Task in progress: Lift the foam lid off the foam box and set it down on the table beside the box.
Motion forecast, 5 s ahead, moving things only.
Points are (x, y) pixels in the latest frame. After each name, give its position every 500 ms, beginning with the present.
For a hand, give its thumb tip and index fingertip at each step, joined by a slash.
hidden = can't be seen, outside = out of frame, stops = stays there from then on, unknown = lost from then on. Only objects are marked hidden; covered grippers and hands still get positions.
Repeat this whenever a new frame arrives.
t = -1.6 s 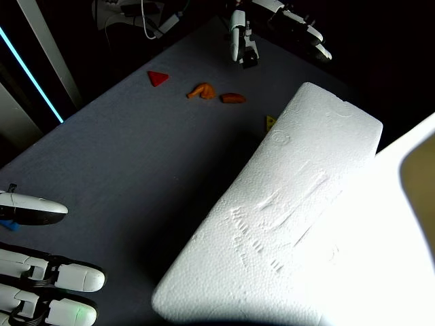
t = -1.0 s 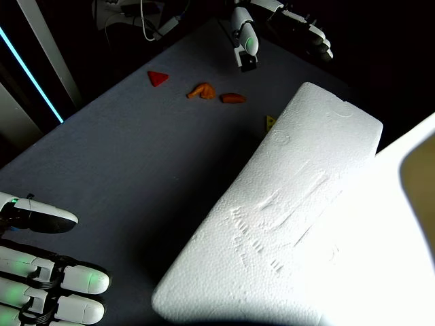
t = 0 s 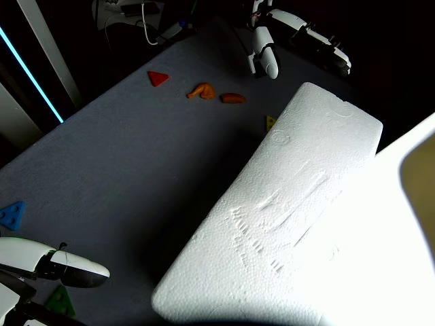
white foam lid: (283, 219) (283, 219) (283, 219) (283, 218) (287, 217) (289, 216) (292, 207) (283, 190) (257, 175) (228, 164) (203, 154)
left robot hand: (109, 274)/(128, 325) (124, 273)/(147, 325) (139, 272)/(166, 325) (151, 270)/(182, 325) (153, 267)/(188, 325) (154, 264)/(189, 325) (152, 258)/(187, 325) (145, 244)/(186, 322) (121, 228)/(165, 309) (83, 214)/(130, 293) (51, 201)/(99, 274)
right robot hand: (274, 78)/(351, 67) (271, 90)/(344, 78) (268, 101)/(337, 89) (266, 110)/(332, 97) (267, 110)/(331, 93) (267, 108)/(329, 88) (269, 99)/(330, 72) (269, 84)/(328, 48) (258, 70)/(313, 33) (245, 56)/(296, 23) (231, 45)/(279, 15)

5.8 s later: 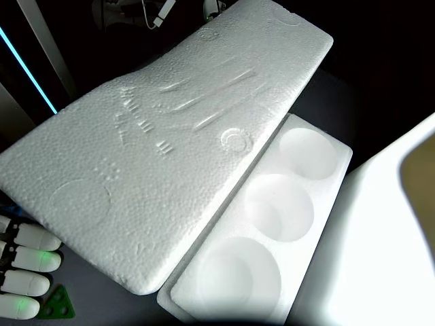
white foam lid: (169, 139) (152, 134) (140, 149) (147, 156) (155, 161) (158, 165) (152, 160) (145, 154) stops
left robot hand: (17, 182)/(61, 242) (4, 173)/(45, 228) (9, 177)/(47, 235) (26, 186)/(63, 240) (45, 195)/(81, 245) (50, 203)/(86, 251) (41, 203)/(75, 256) (31, 202)/(62, 262) (27, 195)/(56, 250) (50, 187)/(88, 229) (83, 181)/(135, 211)
right robot hand: (212, 34)/(257, 8) (198, 36)/(245, 15) (189, 52)/(240, 42) (190, 63)/(242, 55) (192, 72)/(244, 65) (193, 78)/(245, 71) (196, 68)/(251, 69) (200, 57)/(256, 67) (215, 37)/(278, 39) (225, 40)/(292, 37) (227, 58)/(295, 56)

